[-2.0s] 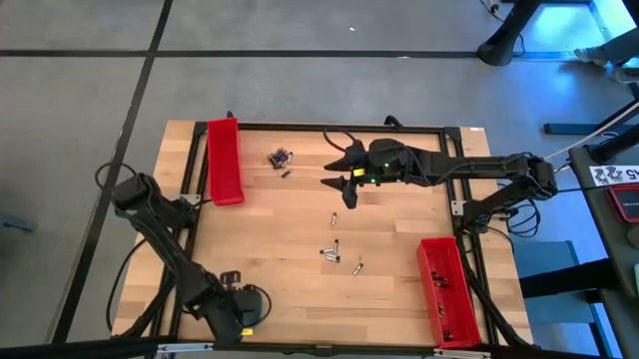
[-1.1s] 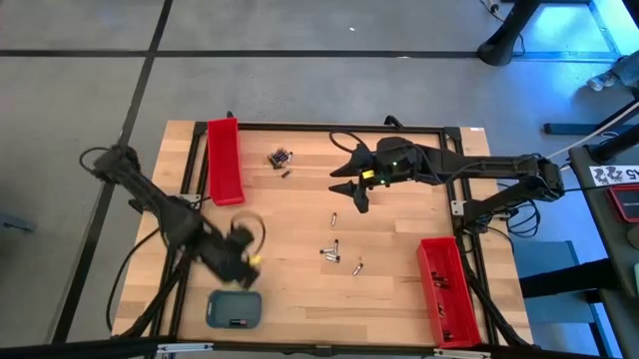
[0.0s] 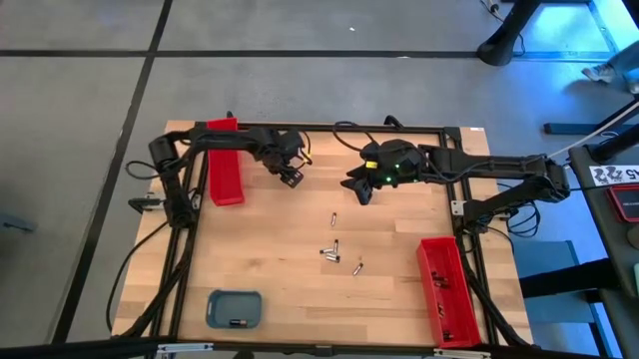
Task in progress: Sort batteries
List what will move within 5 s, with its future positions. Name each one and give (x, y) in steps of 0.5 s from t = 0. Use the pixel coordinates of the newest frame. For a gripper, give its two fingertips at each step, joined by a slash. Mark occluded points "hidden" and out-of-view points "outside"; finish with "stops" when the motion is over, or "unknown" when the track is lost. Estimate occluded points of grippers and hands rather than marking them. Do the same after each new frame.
robot's left gripper: (281, 171)/(289, 177) (283, 178)/(285, 180) (301, 190)/(302, 191) (330, 188)/(330, 189) (331, 192)/(331, 193) (331, 190)/(331, 193) (325, 181)/(327, 189) (325, 171)/(327, 179) stops
robot's right gripper: (341, 182)/(347, 174) (340, 181)/(346, 174) (359, 201)/(365, 190) (337, 183)/(336, 174) (330, 185)/(330, 177) (333, 190)/(333, 188) (403, 250)/(403, 249) (436, 266)/(437, 266) (435, 269)/(437, 269) stops

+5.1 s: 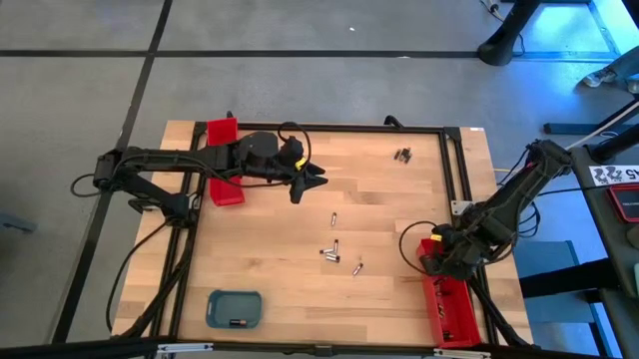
black and copper battery: hidden hidden hidden (279, 165) (279, 165) (279, 167) (280, 177) (281, 187) (282, 198) (284, 210) (285, 223)
black and copper battery: hidden hidden hidden (274, 161) (274, 161) (272, 162) (262, 167) (252, 173) (247, 177) (247, 177) hidden
robot's left gripper: (324, 171)/(327, 179) (296, 176)/(301, 184) (274, 166)/(283, 172) (270, 152)/(279, 155) (274, 152)/(282, 155) (276, 154)/(278, 155) (275, 154)/(276, 154) (266, 146)/(275, 151) (270, 153)/(273, 154) (281, 146)/(282, 147) (325, 176)/(325, 177)
robot's right gripper: (433, 271)/(440, 269) (409, 209)/(414, 208) (401, 184)/(407, 182) (400, 176)/(407, 173) (399, 175)/(405, 172) (399, 173)/(405, 170) (398, 176)/(405, 173) (398, 176)/(405, 172) (398, 175)/(405, 172) (385, 183)/(390, 178) (342, 173)/(347, 165)

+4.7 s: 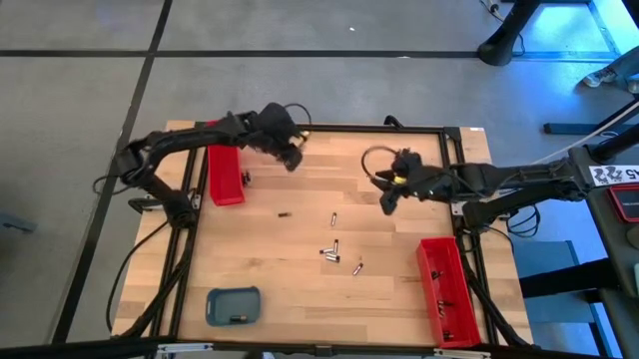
black and copper battery: (285, 214) (286, 229) (287, 243) (289, 255) (291, 270) (292, 285) (294, 299) (295, 313) hidden hidden hidden
robot's left gripper: (301, 153)/(301, 155) (333, 183)/(333, 184) (335, 184)/(335, 186) (335, 181)/(335, 183) (334, 181)/(335, 184) (341, 181)/(342, 185) (334, 191)/(334, 193) (253, 258)/(253, 261) (235, 297)/(235, 300) (237, 305)/(237, 308) (237, 302)/(235, 310)
robot's right gripper: (371, 180)/(376, 174) (332, 177)/(334, 165) (334, 190)/(331, 176) (336, 196)/(333, 184) (333, 184)/(333, 182) (333, 182)/(333, 180) (334, 181)/(334, 174) (342, 171)/(344, 161) stops

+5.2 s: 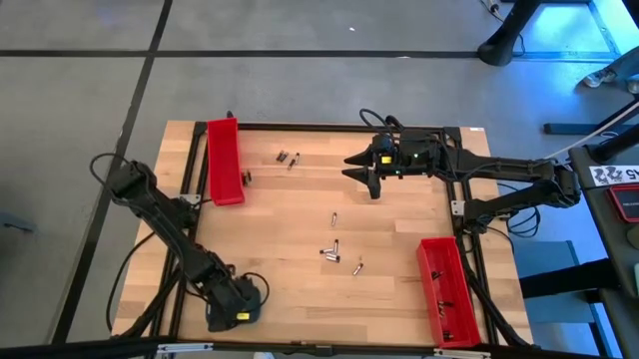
robot's left gripper: (231, 303)/(230, 314) (224, 281)/(224, 288) (264, 267)/(264, 269) (283, 308)/(283, 308) (279, 340)/(279, 340) (290, 343)/(290, 343) (295, 349)/(295, 349) (297, 344)/(297, 344) (299, 332)/(299, 332) (305, 326)/(302, 340) (303, 322)/(302, 330)
robot's right gripper: (343, 171)/(345, 161) (343, 171)/(345, 161) (339, 181)/(344, 174) (337, 222)/(343, 215) (338, 242)/(342, 233) (340, 248)/(343, 238) (341, 252)/(344, 243) (341, 252)/(344, 242) (344, 252)/(347, 242) stops

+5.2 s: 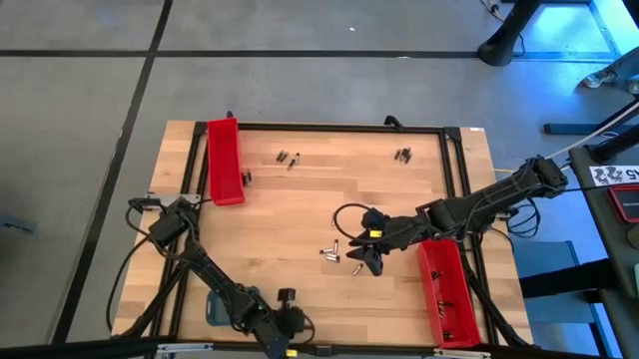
robot's left gripper: (303, 323)/(303, 324) (303, 304)/(304, 305) (345, 260)/(345, 261) (369, 227)/(370, 227) (360, 224)/(361, 225) (361, 224)/(361, 225) (361, 224)/(361, 226) (361, 224)/(361, 225) (348, 231)/(348, 231) (339, 244)/(339, 244) (335, 252)/(335, 252)
robot's right gripper: (346, 256)/(350, 246) (374, 246)/(376, 235) (383, 267)/(382, 255) (373, 247)/(376, 237) (373, 228)/(378, 222) (367, 230)/(370, 226) (368, 230)/(368, 230) (374, 231)/(374, 230) (373, 239)/(376, 235) (369, 251)/(371, 240) (360, 246)/(361, 237)

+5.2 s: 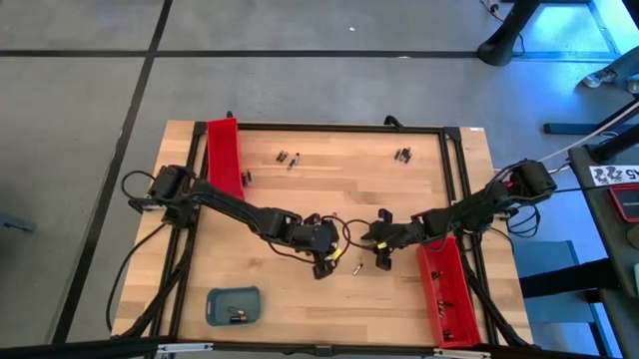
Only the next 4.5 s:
robot's right gripper: (362, 248)/(363, 238) (363, 248)/(363, 239) (373, 235)/(375, 227) (374, 238)/(374, 229) (371, 237)/(372, 231) (371, 235)/(371, 234) (359, 231)/(360, 230) (363, 217)/(364, 216) (389, 210)/(390, 209) (441, 239)/(441, 238)

